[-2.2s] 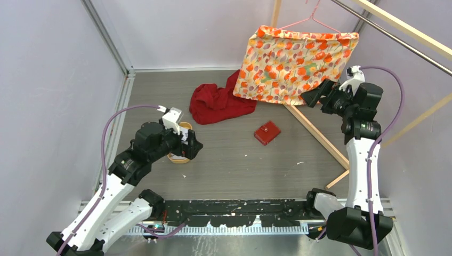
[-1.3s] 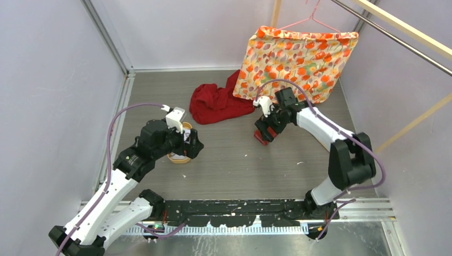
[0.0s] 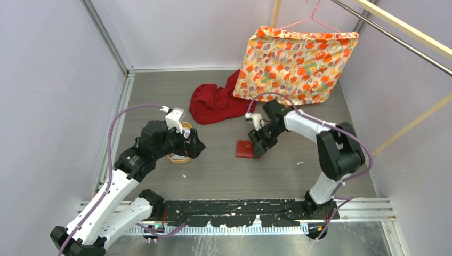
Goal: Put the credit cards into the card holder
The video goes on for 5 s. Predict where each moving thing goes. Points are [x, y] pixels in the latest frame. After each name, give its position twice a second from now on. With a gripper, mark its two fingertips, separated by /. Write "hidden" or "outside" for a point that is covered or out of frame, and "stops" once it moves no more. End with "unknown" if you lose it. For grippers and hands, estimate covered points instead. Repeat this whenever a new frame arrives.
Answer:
red card holder: [246, 149] [245, 151] [244, 154] [242, 154] [241, 153] [239, 155] [236, 157] [236, 158] [235, 158] stops
robot's left gripper: [187, 139]/[205, 146] [207, 164]/[219, 162] [217, 160]/[225, 155] [216, 159]/[224, 155] [218, 161]/[226, 156] [220, 163]/[229, 158] [223, 161]/[232, 158] [226, 162]/[240, 160] [225, 163]/[235, 162] [221, 166]/[222, 166] [214, 172]/[222, 171]
robot's right gripper: [255, 157]/[262, 151] [255, 158]/[259, 146] [243, 155]/[247, 146] [243, 153]/[246, 145] [243, 149]/[244, 148] [243, 151]/[243, 151] [245, 149]/[245, 149] [242, 152]/[242, 152] [242, 151]/[243, 151] [252, 152]/[252, 151] [250, 152]/[250, 151]

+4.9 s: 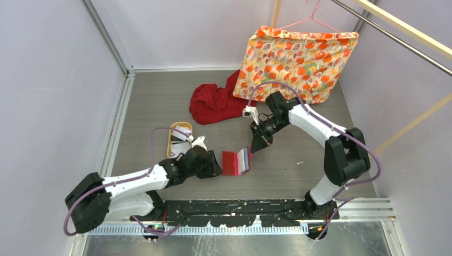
red card holder: [236, 161] [240, 163] [249, 161] [250, 161] stops
robot's left gripper: [214, 172]/[222, 171] [216, 168]/[227, 166] [223, 165]/[235, 165] [232, 164]/[241, 164] [236, 165]/[244, 164] [239, 166]/[248, 165] stops
robot's right gripper: [251, 152]/[251, 152] [250, 152]/[250, 152] [271, 150]/[271, 149] [272, 140]/[278, 133] [256, 154]/[256, 153] [261, 157]/[262, 157] stops

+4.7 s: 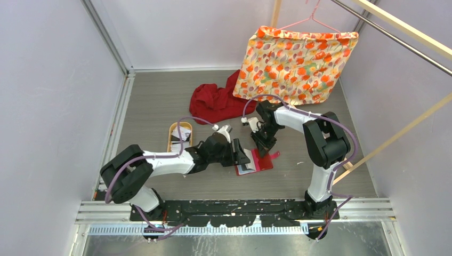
robot's left gripper: [240, 162]/[249, 161] [240, 165]/[250, 164] [243, 165]/[252, 163] [251, 160]/[259, 158] [255, 160]/[262, 158] [258, 159]/[264, 157] [249, 149]/[256, 150] [210, 139]/[229, 144] [180, 130]/[199, 130] [183, 144]/[193, 133] [183, 144]/[190, 131]
robot's right gripper: [261, 157]/[262, 157] [261, 157]/[262, 157] [261, 157]/[261, 157] [261, 158]/[261, 158] [261, 154]/[263, 153] [263, 148]/[264, 147] [262, 159]/[263, 159] [263, 151]/[264, 150] [256, 144]/[258, 134] [259, 149]/[261, 142] [260, 150]/[262, 143]

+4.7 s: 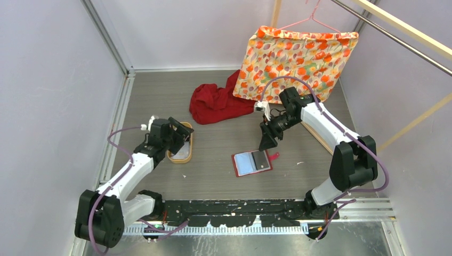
silver-white credit card: hidden hidden hidden hidden [182, 133] [183, 133] [183, 134] [184, 132] [186, 129] [195, 129] [220, 137]
robot's left gripper: [183, 143]/[192, 130] [183, 143]/[189, 130] [185, 143]/[191, 130] [185, 142]/[190, 130] [185, 141]/[189, 129] [185, 139]/[188, 128] [185, 136]/[186, 128] [185, 132]/[185, 132] [180, 130]/[180, 129] [200, 135]/[201, 135] [240, 156]/[240, 157]

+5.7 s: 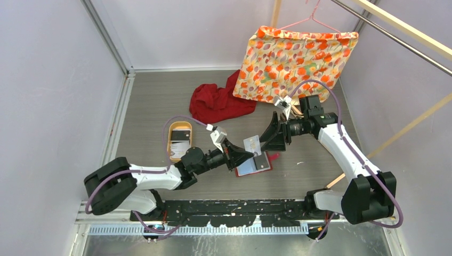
robot's left gripper: [253, 153]/[253, 153] [257, 155]/[257, 155] [258, 155]/[258, 155] [255, 151]/[259, 156] [234, 152]/[242, 157] [235, 161]/[240, 162] [240, 163]/[243, 163] [241, 165]/[246, 166] [238, 178]/[245, 180] [247, 157]/[254, 159] [256, 155]/[258, 154]

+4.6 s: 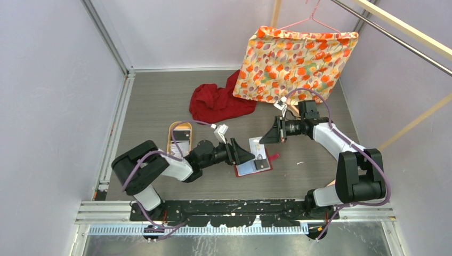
robot's left gripper: [248, 155]/[255, 156] [258, 154]/[258, 154] [257, 159]/[257, 159] [258, 161]/[258, 161] [243, 154]/[247, 156] [241, 164]/[243, 164] stops
robot's right gripper: [260, 142]/[260, 142] [260, 143]/[260, 143] [262, 147]/[262, 145] [261, 149]/[261, 149] stops

